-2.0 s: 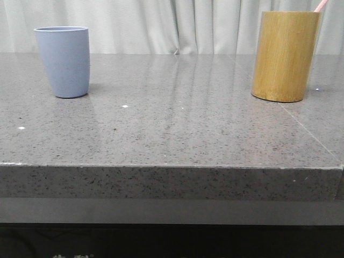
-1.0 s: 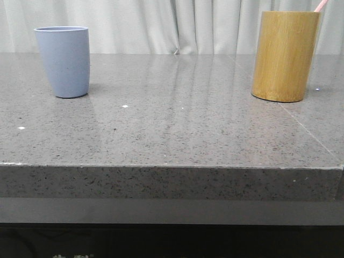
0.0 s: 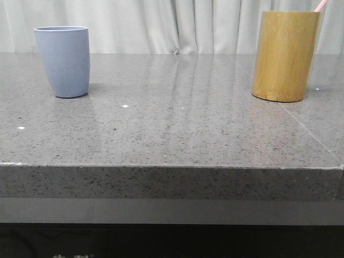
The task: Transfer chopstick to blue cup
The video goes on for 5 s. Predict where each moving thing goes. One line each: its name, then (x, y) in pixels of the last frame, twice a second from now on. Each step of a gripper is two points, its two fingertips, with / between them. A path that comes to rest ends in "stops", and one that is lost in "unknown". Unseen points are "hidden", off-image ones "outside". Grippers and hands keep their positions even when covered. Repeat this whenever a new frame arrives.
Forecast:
blue cup: (64, 62) (64, 62) (64, 62) (64, 62) (64, 62) (64, 62) (65, 60) (96, 38) (159, 35) (171, 58) (171, 61)
black gripper: outside outside outside outside outside (40, 45)/(56, 45) (41, 43)/(52, 43) (71, 19)/(77, 19) (136, 17)/(142, 17) (150, 43)/(157, 43) (150, 47)/(158, 46)

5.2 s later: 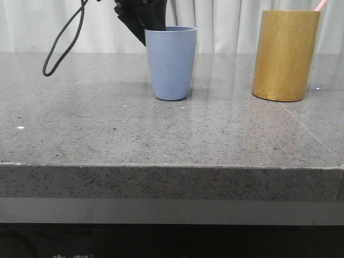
black gripper: (150, 48)/(159, 48) (147, 28)/(169, 30) outside outside outside outside outside outside outside outside outside

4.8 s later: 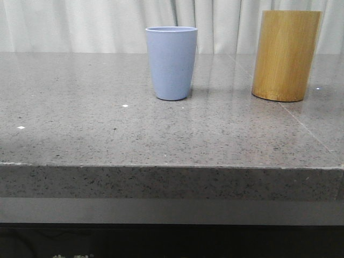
pink chopstick: hidden (183, 9) (184, 19) (184, 25) (184, 29) (184, 34) stops

